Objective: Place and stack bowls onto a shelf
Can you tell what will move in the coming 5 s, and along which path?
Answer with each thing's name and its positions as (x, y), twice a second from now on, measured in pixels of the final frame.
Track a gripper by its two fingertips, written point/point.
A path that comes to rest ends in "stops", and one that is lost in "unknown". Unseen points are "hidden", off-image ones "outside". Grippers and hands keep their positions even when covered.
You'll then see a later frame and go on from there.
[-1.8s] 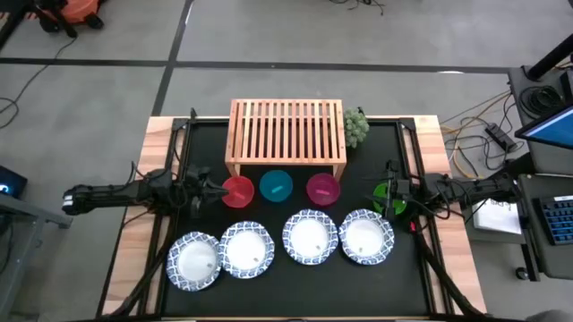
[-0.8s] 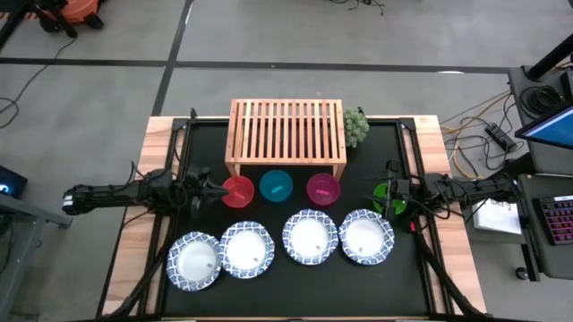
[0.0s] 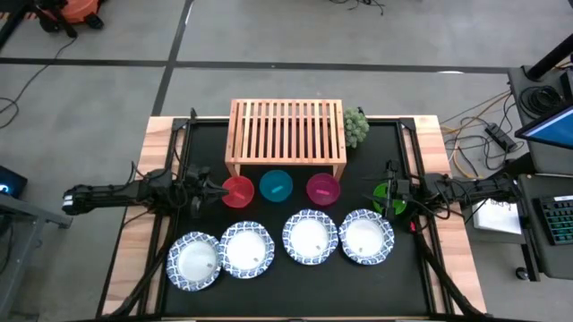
left gripper: (228, 191)/(228, 192) (228, 191)/(228, 193) (219, 179)/(219, 181) (207, 167)/(207, 170) (205, 164)/(205, 167) (212, 166)/(212, 169) stops
right gripper: (364, 178)/(363, 197) (364, 178)/(363, 197) (370, 173)/(369, 190) (367, 168)/(367, 185) (350, 170)/(352, 188) (328, 180)/(330, 199) (310, 189)/(313, 208) (302, 198)/(307, 217) (303, 207)/(309, 221) (306, 214)/(308, 218) (303, 208)/(305, 212)

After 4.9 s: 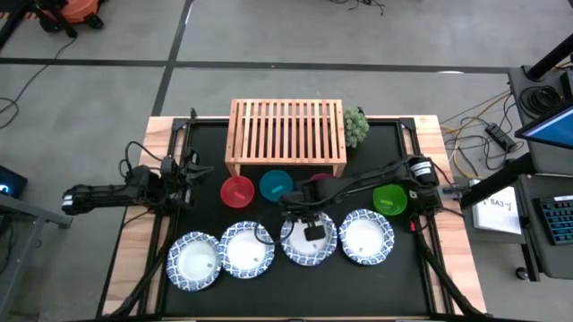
blue-patterned white paper bowl: (308, 238) (283, 213) (279, 132) (286, 128) (284, 131) (280, 130) (275, 130) (259, 131) stops
left gripper: (213, 166)/(213, 169) (213, 166)/(213, 169) (213, 166)/(213, 169) (213, 166)/(213, 169) (213, 166)/(213, 169) (213, 166)/(213, 169) (213, 166)/(213, 169) (213, 166)/(213, 169) (213, 166)/(213, 169) (216, 172)/(216, 175) (226, 183)/(226, 186)
right gripper: (306, 213)/(308, 217) (292, 186)/(294, 190) (298, 108)/(300, 112) (304, 106)/(306, 110) (302, 107)/(304, 111) (299, 112)/(302, 116) (294, 115)/(297, 121) (281, 116)/(286, 127) (292, 119)/(296, 132) (309, 150)/(312, 158) (322, 176)/(324, 179)

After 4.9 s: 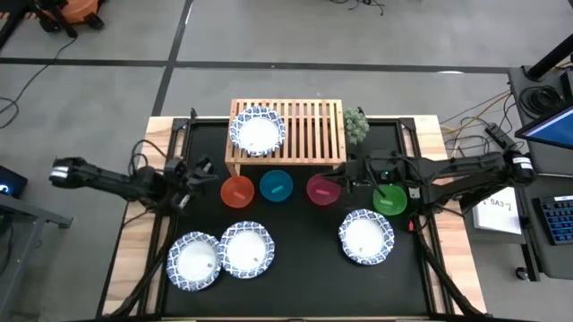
left gripper: (218, 176)/(218, 179) (255, 212)/(254, 215) (253, 226)/(251, 229) (251, 225)/(242, 234) (249, 221)/(239, 233) (249, 220)/(239, 232) (249, 219)/(239, 231) (247, 215)/(238, 227) (246, 211)/(237, 223) (245, 208)/(237, 220) (244, 205)/(237, 218)

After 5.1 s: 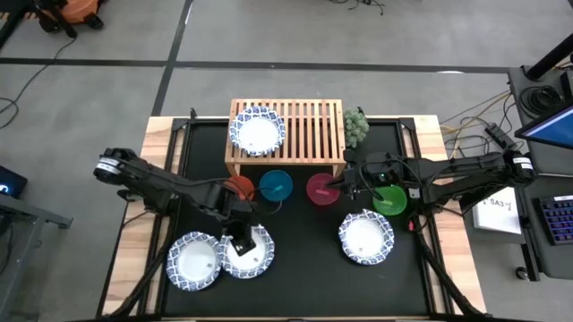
red plastic bowl: (237, 191) (237, 191) (237, 191) (238, 191) (238, 191) (240, 189) (252, 178) (277, 155) (302, 132) (311, 123) (309, 124)
left gripper: (244, 204)/(237, 217) (241, 196)/(238, 211) (240, 195)/(238, 209) (240, 197)/(239, 207) (240, 200)/(240, 205) (242, 199)/(242, 203) (252, 189)/(252, 192) (275, 166)/(274, 170) (297, 143)/(296, 147) (305, 134)/(304, 137) (304, 132)/(303, 139)
right gripper: (325, 183)/(326, 186) (325, 184)/(326, 187) (326, 185)/(327, 187) (328, 187)/(329, 190) (338, 198)/(340, 202) (345, 211)/(347, 215) (348, 219)/(350, 223) (351, 224)/(353, 227) (353, 229)/(355, 232) stops

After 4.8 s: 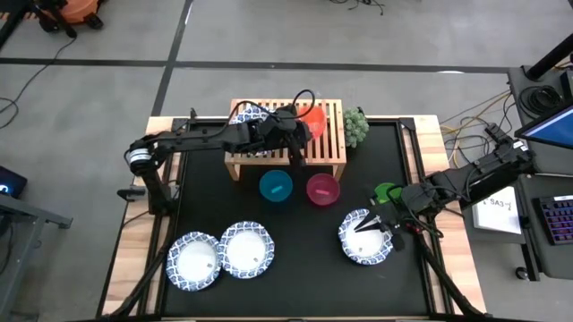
left gripper: (304, 133)/(303, 137) (304, 131)/(303, 142) (295, 139)/(293, 154) (280, 161)/(279, 175) (266, 183)/(265, 196) (260, 188)/(259, 199) stops
right gripper: (354, 229)/(355, 232) (354, 229)/(355, 232) (351, 216)/(353, 219) (329, 181)/(330, 187) (307, 146)/(307, 156) (306, 137)/(306, 148) (309, 134)/(310, 146) (315, 157)/(317, 168) (330, 184)/(333, 197) (335, 206)/(340, 219) (337, 224)/(348, 232)

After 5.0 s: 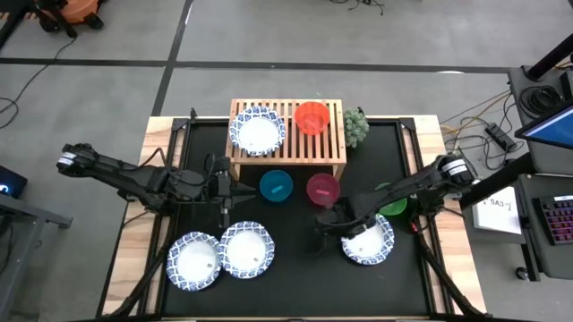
blue-patterned white paper bowl: (366, 236) (365, 237) (343, 236) (291, 205) (260, 153) (260, 122) (259, 110) (258, 111) (257, 118) (257, 125) (260, 124)
left gripper: (256, 189)/(256, 196) (256, 189)/(256, 196) (255, 182)/(256, 189) (239, 165)/(242, 171) (228, 164)/(230, 170) stops
right gripper: (337, 224)/(348, 232) (341, 233)/(347, 237) (326, 237)/(329, 240) (295, 217)/(299, 220) (277, 172)/(280, 174) (272, 140)/(274, 142) (268, 128)/(271, 130) (267, 129)/(269, 131) (266, 127)/(268, 137) (267, 126)/(268, 142) (267, 126)/(269, 143)

